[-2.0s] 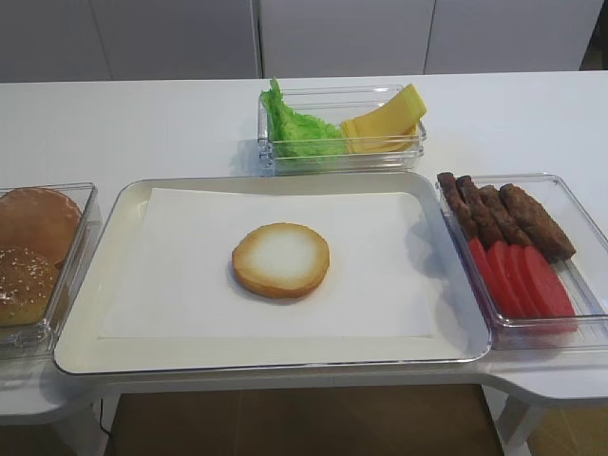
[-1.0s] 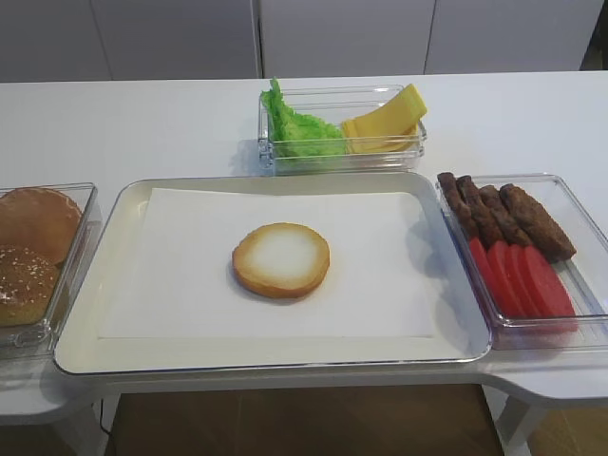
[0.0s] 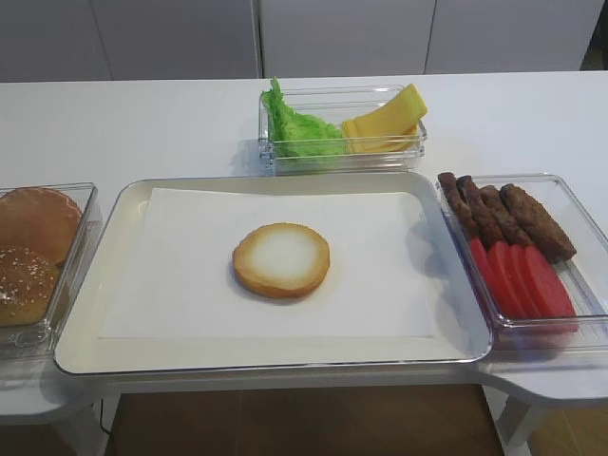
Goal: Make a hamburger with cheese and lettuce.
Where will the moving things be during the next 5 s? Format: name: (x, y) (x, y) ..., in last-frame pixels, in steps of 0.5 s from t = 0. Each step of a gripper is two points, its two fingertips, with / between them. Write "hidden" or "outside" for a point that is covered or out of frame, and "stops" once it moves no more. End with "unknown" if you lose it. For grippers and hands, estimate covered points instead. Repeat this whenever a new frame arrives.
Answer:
green lettuce leaf: (301, 129) (301, 129) (301, 129) (301, 129) (301, 129) (301, 129) (301, 129) (301, 129) (299, 128) (291, 116) (295, 68)
robot's right gripper: outside outside outside outside (294, 43)/(327, 55) (274, 62)/(304, 76) (274, 85)/(300, 97) (281, 87)/(292, 92) (282, 89)/(284, 89) (282, 77)/(282, 78) (279, 32)/(279, 32)

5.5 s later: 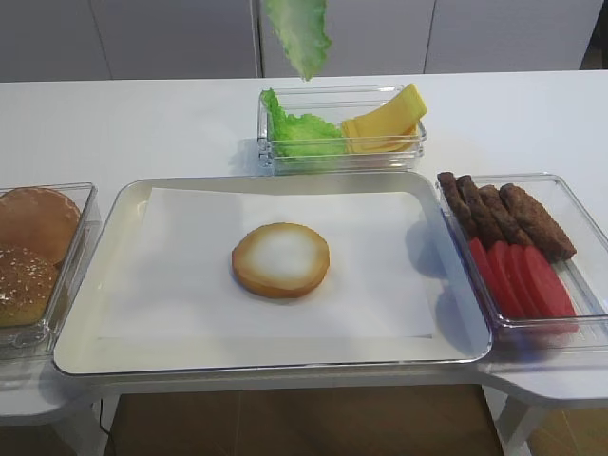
green lettuce leaf: (298, 23) (306, 80) (314, 137) (315, 170) (328, 186) (321, 202) (312, 218) (301, 231) (296, 239) (294, 246) (283, 254)
robot's right gripper: outside (341, 31)/(341, 31) (320, 103)/(321, 103) (312, 119)/(312, 120) (322, 141)/(322, 141) (316, 162)/(316, 162) (298, 183)/(298, 183) (270, 204)/(270, 205) (268, 200)/(268, 200) (264, 216)/(265, 217) (256, 216)/(267, 220)

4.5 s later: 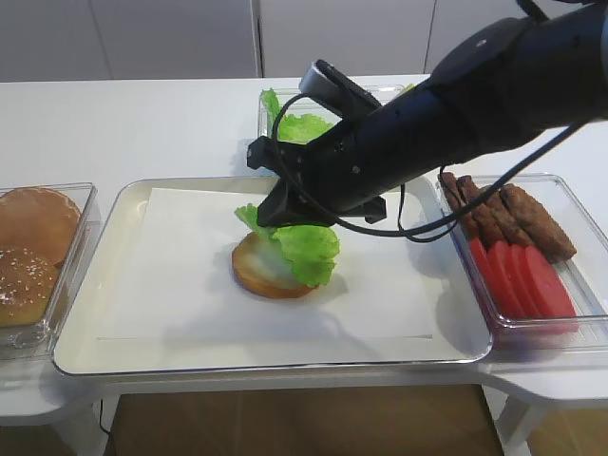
green lettuce leaf: (294, 246) (282, 254) stops
robot's right gripper: (264, 217)/(264, 217) (255, 216)/(268, 220) (259, 209)/(286, 217) (379, 176)/(410, 177) (566, 114)/(605, 114) outside outside outside outside outside outside

